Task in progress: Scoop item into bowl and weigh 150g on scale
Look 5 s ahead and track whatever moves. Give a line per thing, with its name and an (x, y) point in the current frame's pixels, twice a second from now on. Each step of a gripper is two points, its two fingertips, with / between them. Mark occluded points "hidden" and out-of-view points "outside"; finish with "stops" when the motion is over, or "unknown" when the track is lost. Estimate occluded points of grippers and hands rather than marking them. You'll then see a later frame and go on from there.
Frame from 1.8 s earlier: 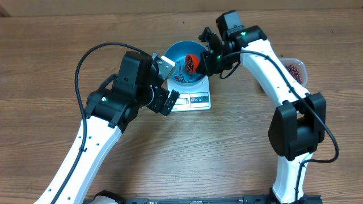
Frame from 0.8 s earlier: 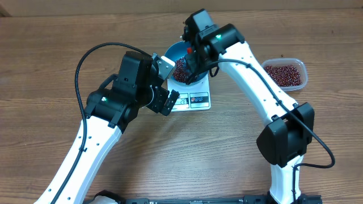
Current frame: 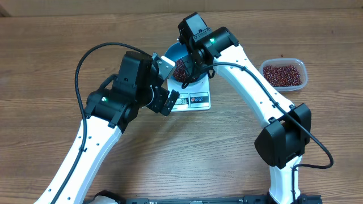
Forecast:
red measuring scoop: (188, 52) (193, 52) (222, 48) (255, 44) (279, 41) (279, 44) (283, 50) (299, 66) (296, 72) (292, 75) (285, 77)
robot's right gripper: (199, 66)/(199, 66) (202, 65)/(202, 65) (263, 52)/(263, 52) (281, 52)/(281, 53) (281, 52)/(281, 52) (281, 55)/(281, 55) (283, 57)/(283, 57) (304, 75)/(305, 75) (298, 79)/(298, 79) (289, 91)/(289, 91) (280, 95)/(280, 95)

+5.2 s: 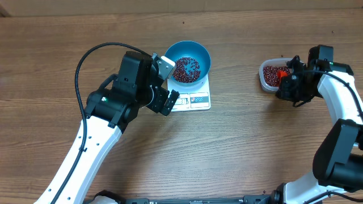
red measuring scoop: (283, 77) (277, 75) (282, 77) (274, 71) (238, 62) hidden hidden hidden hidden hidden (273, 68)
robot's right gripper: (277, 95)/(277, 95) (270, 89)/(270, 89) (283, 88)/(283, 88) (283, 87)/(283, 87) (237, 77)/(237, 77) (208, 75)/(208, 75) (203, 71)/(203, 71) (207, 71)/(207, 71) (283, 68)/(283, 68) (288, 85)/(288, 85) (281, 82)/(281, 82)

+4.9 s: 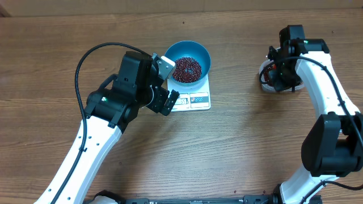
red measuring scoop: (273, 68) hidden hidden hidden hidden hidden (280, 76) (289, 76) (267, 70) (224, 60) (198, 54)
robot's right gripper: (284, 85)/(284, 85) (278, 80)/(278, 80) (276, 76)/(276, 76) (290, 81)/(290, 81) (292, 81)/(292, 81) (276, 85)/(276, 85) (281, 83)/(281, 83) (296, 84)/(296, 84) (275, 80)/(275, 80) (231, 64)/(231, 64) (204, 63)/(204, 63)

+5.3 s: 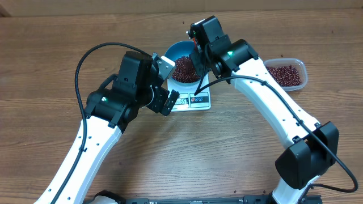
red measuring scoop: (196, 48) (194, 49) (271, 47) hidden hidden hidden (274, 71) (239, 63) (204, 58) (196, 51) hidden
robot's right gripper: (204, 57)/(204, 57) (201, 61)/(201, 61) (272, 61)/(272, 61) (290, 81)/(290, 81) (271, 85)/(271, 85) (282, 81)/(282, 81) (293, 81)/(293, 81) (259, 74)/(259, 74) (212, 66)/(212, 66) (202, 63)/(202, 63) (205, 61)/(205, 61)

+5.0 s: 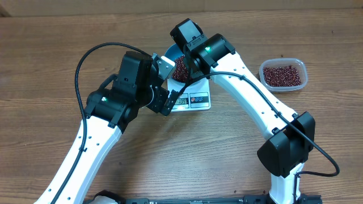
red measuring scoop: hidden (229, 35) (301, 51) (282, 73) (277, 73) (273, 72) (274, 68) (275, 63) (238, 55) (213, 51) (204, 49)
robot's right gripper: (205, 61)/(205, 61) (238, 50)/(238, 50) (300, 64)/(300, 64) (284, 83)/(284, 83) (275, 85)/(275, 85) (277, 84)/(277, 84) (293, 84)/(293, 84) (285, 77)/(285, 77) (246, 67)/(246, 67) (212, 63)/(212, 63) (203, 63)/(203, 63)

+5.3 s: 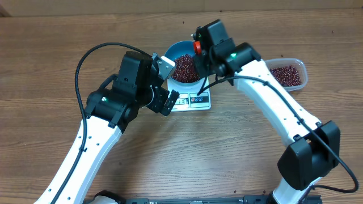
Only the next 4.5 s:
red measuring scoop: (198, 48) hidden (220, 42) (296, 49) hidden hidden hidden hidden (282, 73) (292, 73)
robot's right gripper: (203, 63)/(203, 63) (203, 63)/(203, 63) (225, 58)/(225, 58) (293, 72)/(293, 72) (292, 88)/(292, 88) (291, 85)/(291, 85) (278, 87)/(278, 87) (273, 85)/(273, 85) (283, 84)/(283, 84) (296, 82)/(296, 82)

